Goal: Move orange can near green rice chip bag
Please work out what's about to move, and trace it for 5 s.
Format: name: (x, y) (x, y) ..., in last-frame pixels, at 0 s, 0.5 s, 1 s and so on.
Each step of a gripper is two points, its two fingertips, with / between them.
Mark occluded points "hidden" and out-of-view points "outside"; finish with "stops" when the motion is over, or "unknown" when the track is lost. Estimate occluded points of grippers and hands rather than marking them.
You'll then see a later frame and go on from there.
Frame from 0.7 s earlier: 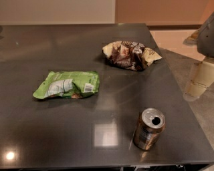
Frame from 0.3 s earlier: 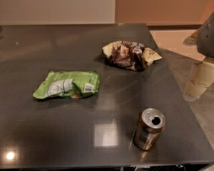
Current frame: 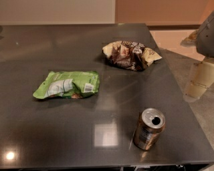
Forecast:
orange can: (149, 129) (149, 129) (149, 129) (149, 129) (149, 129) (149, 129) (148, 128) (145, 121) (136, 106) (125, 94) (116, 90)
robot gripper: (181, 44)/(188, 100) (170, 53)/(186, 111) (158, 62)/(183, 126) (148, 73)/(180, 141) (140, 84)/(176, 154) (138, 93)/(171, 157) (137, 103)/(160, 147) (137, 105)/(150, 133) (129, 90)/(139, 115) (120, 77)/(127, 101) (112, 73)/(117, 96)

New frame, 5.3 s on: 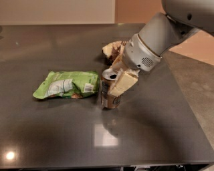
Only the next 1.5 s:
orange can: (111, 89) (106, 91) (104, 91) (103, 91)
robot gripper: (108, 72)/(111, 94) (103, 74)/(105, 96) (100, 75)/(103, 97) (99, 75)/(102, 97)

